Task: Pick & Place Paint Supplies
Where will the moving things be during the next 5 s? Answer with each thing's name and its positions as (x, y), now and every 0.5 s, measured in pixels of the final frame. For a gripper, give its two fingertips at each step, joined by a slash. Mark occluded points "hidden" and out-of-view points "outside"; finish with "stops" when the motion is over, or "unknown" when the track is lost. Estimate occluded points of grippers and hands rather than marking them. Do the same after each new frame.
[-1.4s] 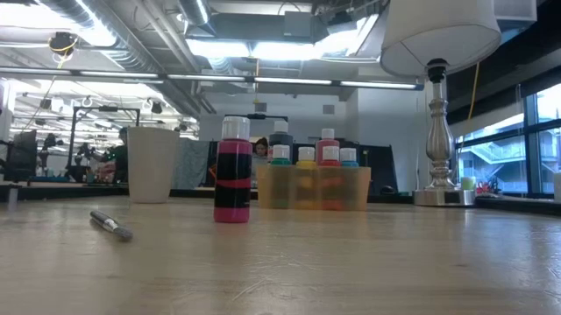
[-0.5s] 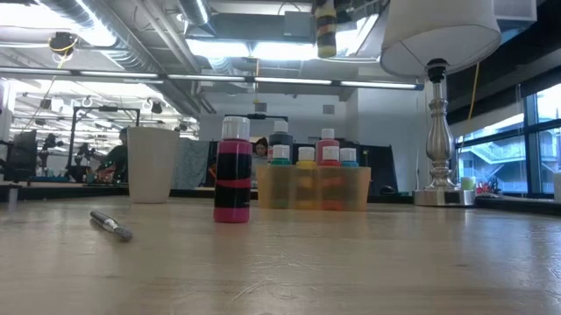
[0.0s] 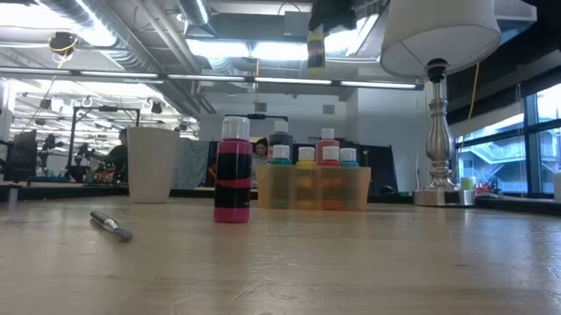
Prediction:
yellow paint bottle: (316, 50) (312, 83) (308, 116) (304, 149) (303, 156) (303, 157) (306, 170) (307, 174) stops
robot's right gripper: (309, 30)/(312, 36) (301, 74)/(303, 79) (297, 95)/(299, 99) (297, 123)/(299, 127) (295, 135)/(298, 138) (295, 134)/(298, 138) (297, 149)/(300, 152) (299, 154)/(302, 157) (298, 155)/(302, 157) (297, 161)/(301, 164) (301, 165)/(307, 170)

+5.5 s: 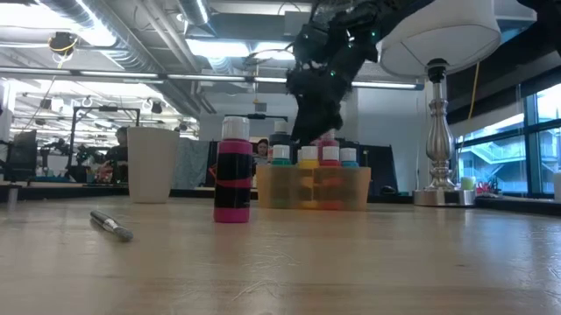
robot's left gripper: outside outside outside outside (109, 80)/(21, 70) (148, 152)/(55, 153) (158, 198)/(72, 205) (164, 216)/(78, 223) (162, 237)/(78, 249) (160, 253)/(80, 268) (134, 263)/(93, 271)
robot's right gripper: (292, 142)/(299, 148) (287, 83)/(293, 93) outside outside outside outside stops

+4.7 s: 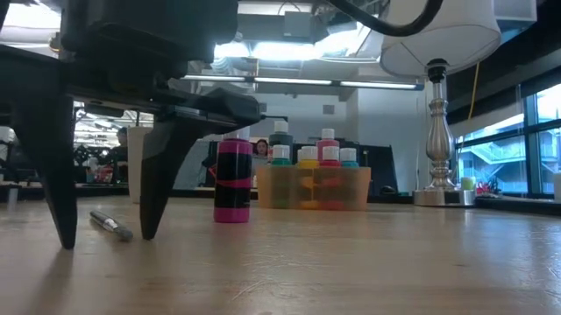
paintbrush: (110, 225) (102, 215) (94, 205) (85, 169) (75, 60) hidden hidden hidden (146, 22) (156, 65) (159, 93)
robot's left gripper: (152, 254)/(86, 266) (119, 272)/(105, 275) (115, 258)/(115, 258) (84, 185)/(84, 185) (109, 16)/(109, 16) outside outside outside outside (163, 23)/(163, 23) (168, 63)/(168, 63)

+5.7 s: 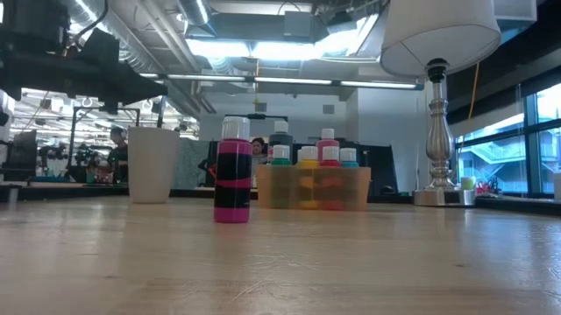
robot's left gripper: (167, 90)/(167, 90) (167, 95)/(167, 92) (162, 56)/(163, 45) outside outside outside outside outside outside stops
robot's right gripper: outside outside outside outside outside outside outside/(273, 43) (230, 34)/(250, 71) (227, 79)/(256, 108) (219, 85)/(254, 116) (209, 76)/(245, 113)

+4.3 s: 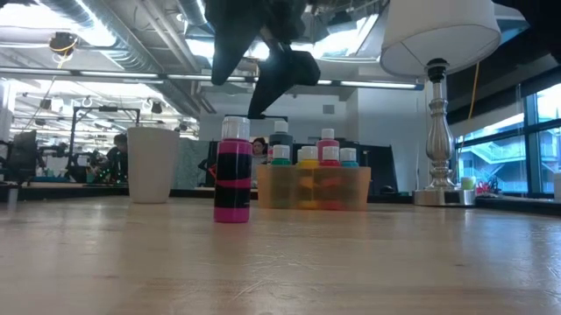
robot's right gripper: (220, 85)/(254, 115) (218, 79)/(253, 115) (216, 86)/(251, 119) (219, 103)/(254, 133) (227, 112)/(261, 138) (225, 117)/(255, 141) (222, 117)/(251, 140) (225, 128)/(254, 151) (225, 135)/(254, 157) (231, 137)/(258, 156) (218, 113)/(243, 136)

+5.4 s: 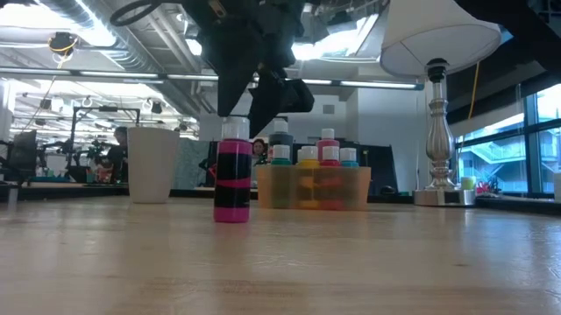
pink paint bottle with black bands: (233, 170) (233, 170) (233, 170) (233, 170) (234, 170) (235, 170) (238, 170) (270, 113) (302, 56) (315, 48) (320, 69)
robot's right gripper: (226, 116)/(250, 137) (226, 117)/(250, 138) (225, 122)/(250, 142) (225, 129)/(248, 147) (230, 131)/(245, 143) (235, 132)/(248, 143) (236, 130)/(249, 141) (249, 69)/(261, 83) (296, 20)/(304, 33) (315, 22)/(322, 31) (320, 52)/(326, 57)

